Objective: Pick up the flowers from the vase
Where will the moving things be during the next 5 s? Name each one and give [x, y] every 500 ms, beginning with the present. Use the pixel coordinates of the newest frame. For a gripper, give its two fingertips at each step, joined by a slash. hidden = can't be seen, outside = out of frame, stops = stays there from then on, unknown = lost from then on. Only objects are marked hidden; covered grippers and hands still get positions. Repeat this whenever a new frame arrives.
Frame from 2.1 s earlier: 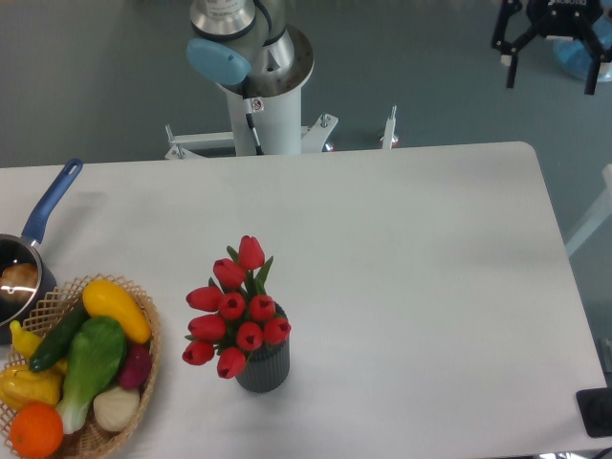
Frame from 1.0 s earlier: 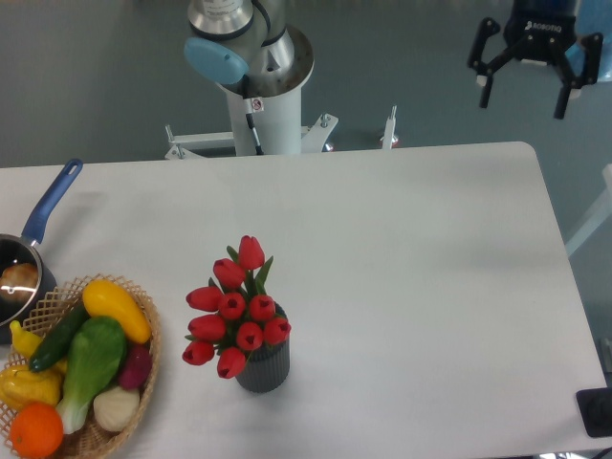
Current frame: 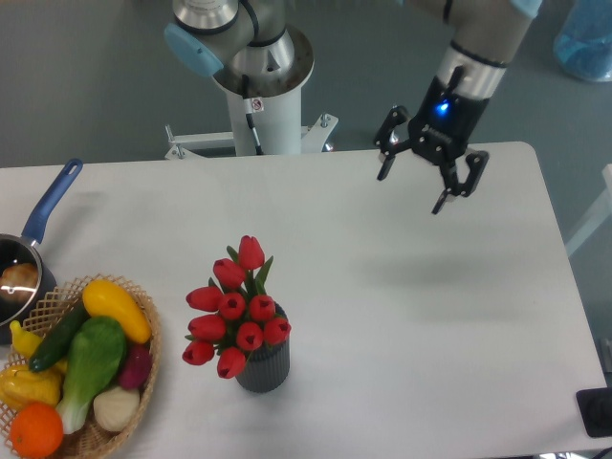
gripper: [437, 208]/[387, 178] [385, 232]/[342, 196] [363, 242]/[322, 204] [353, 264]/[310, 225] [343, 274]/[301, 235] [304, 280]/[265, 237] [292, 283]/[251, 239] [300, 300]/[257, 256] [307, 317]/[263, 273] [304, 318]/[265, 273] [282, 324]/[247, 277]

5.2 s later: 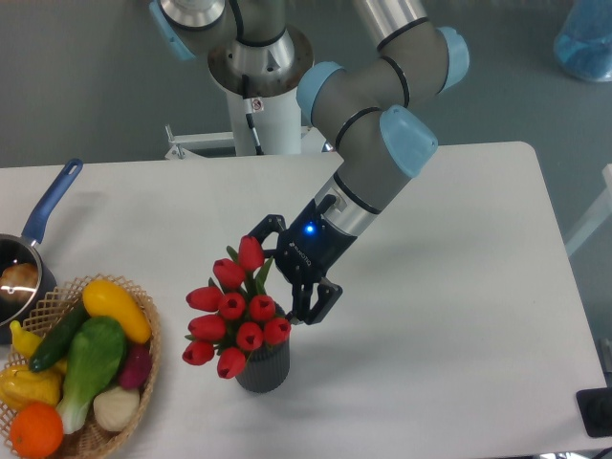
red tulip bouquet: [240, 316] [240, 316] [229, 313] [228, 316] [228, 317] [229, 317] [229, 317] [225, 316] [221, 316] [224, 317] [227, 314]
gripper: [278, 327]/[244, 280] [272, 331]/[237, 283] [257, 335]/[224, 285] [259, 337]/[225, 287] [260, 341]/[226, 291] [262, 343]/[228, 293] [259, 345]/[227, 295] [254, 345]/[222, 294] [246, 340]/[222, 303] [239, 333]/[227, 315] [245, 332]/[233, 313]

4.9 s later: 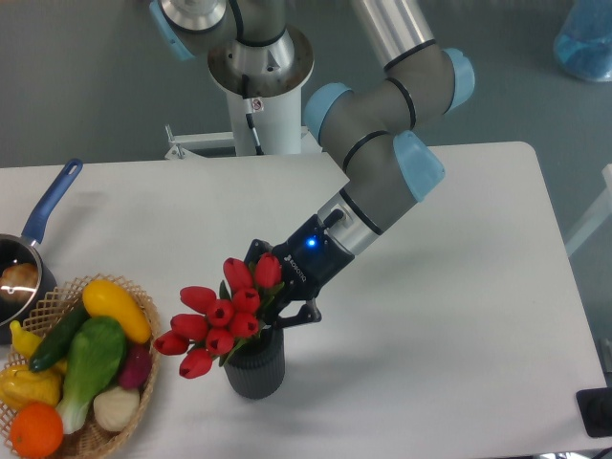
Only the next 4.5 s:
red tulip bouquet: [226, 317] [231, 300] [236, 283] [233, 259] [220, 233] [233, 213] [337, 202] [452, 200] [511, 196] [509, 173]
gripper: [245, 332]/[233, 314] [250, 326]/[237, 308] [255, 304]/[240, 286] [250, 286]/[234, 266] [230, 266]/[213, 246] [230, 245]/[212, 225] [336, 230]/[312, 213] [469, 218]/[448, 211] [526, 194]/[506, 191] [525, 159]/[508, 154]

